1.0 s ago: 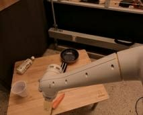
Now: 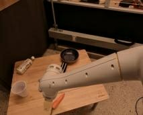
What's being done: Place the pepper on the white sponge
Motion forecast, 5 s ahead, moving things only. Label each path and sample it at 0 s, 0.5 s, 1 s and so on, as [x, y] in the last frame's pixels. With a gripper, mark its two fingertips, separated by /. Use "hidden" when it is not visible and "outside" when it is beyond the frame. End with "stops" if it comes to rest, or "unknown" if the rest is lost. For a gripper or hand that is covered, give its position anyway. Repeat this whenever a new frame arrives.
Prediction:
robot's right gripper: [45, 108]/[51, 88] [45, 108]/[51, 88] [45, 108]/[51, 88] [46, 108]/[52, 87] [53, 103]/[58, 83] [55, 102]/[58, 81] [65, 95]/[65, 75] [63, 95]/[60, 77] [59, 105]/[54, 87] [57, 111]/[53, 94] [56, 112]/[52, 97]

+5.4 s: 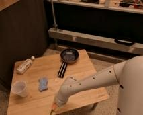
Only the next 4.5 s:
orange carrot-shaped pepper: [58, 102] [57, 96] [53, 87] [46, 80] [44, 78] [43, 79] [41, 80] [41, 81] stops
robot's right gripper: [54, 109]/[53, 103] [55, 104]/[54, 102] [49, 89]/[48, 88] [42, 82]/[42, 80] [40, 80]/[40, 78] [38, 84]/[38, 83] [36, 83]/[35, 81] [38, 85]/[35, 80] [40, 89]/[35, 76] [39, 89]/[34, 76]

